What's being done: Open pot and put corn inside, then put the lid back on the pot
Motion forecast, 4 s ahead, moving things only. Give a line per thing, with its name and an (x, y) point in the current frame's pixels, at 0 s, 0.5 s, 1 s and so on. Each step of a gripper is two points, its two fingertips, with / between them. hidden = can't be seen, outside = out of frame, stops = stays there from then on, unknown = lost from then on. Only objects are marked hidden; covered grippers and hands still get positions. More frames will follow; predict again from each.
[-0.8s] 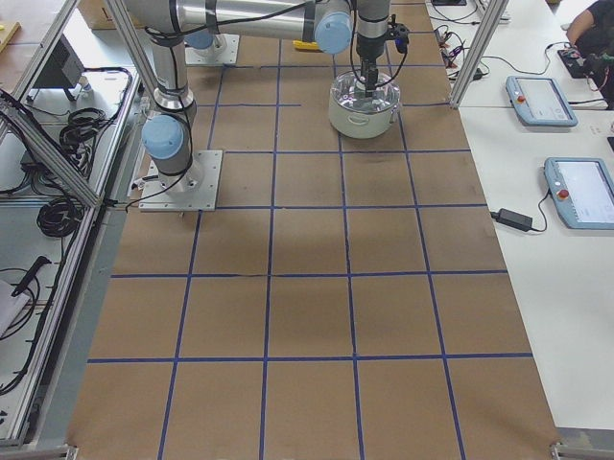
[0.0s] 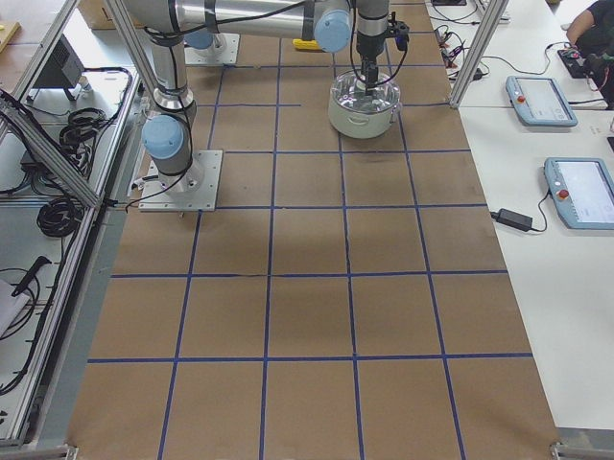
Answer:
robot's right gripper: (365, 75)/(369, 94) (368, 62)/(371, 80) (374, 56)/(375, 73) (373, 70)/(374, 84) (373, 72)/(374, 86) (372, 72)/(372, 87) (370, 74)/(371, 88) (369, 76)/(370, 89) (367, 81)/(367, 89)

